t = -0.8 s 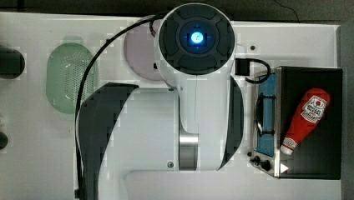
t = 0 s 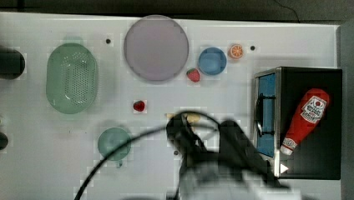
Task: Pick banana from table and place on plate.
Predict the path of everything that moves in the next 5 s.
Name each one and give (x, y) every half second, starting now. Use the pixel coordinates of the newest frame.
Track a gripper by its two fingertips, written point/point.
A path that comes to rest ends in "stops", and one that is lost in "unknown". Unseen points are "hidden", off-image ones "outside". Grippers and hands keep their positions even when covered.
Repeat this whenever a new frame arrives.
gripper: (211, 162)/(184, 126) (185, 125)/(168, 103) (185, 138)/(170, 121) (184, 126)/(169, 111) (180, 128)/(173, 121) (175, 122)/(167, 115) (178, 122)/(170, 114) (174, 76)/(163, 66) (171, 51)/(163, 44) (165, 58)/(158, 53) (164, 47)/(148, 34)

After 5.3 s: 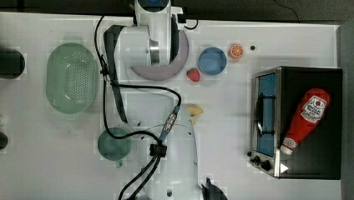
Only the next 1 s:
gripper: (164, 46)/(145, 30) (171, 67)/(149, 50) (202, 99)/(175, 69)

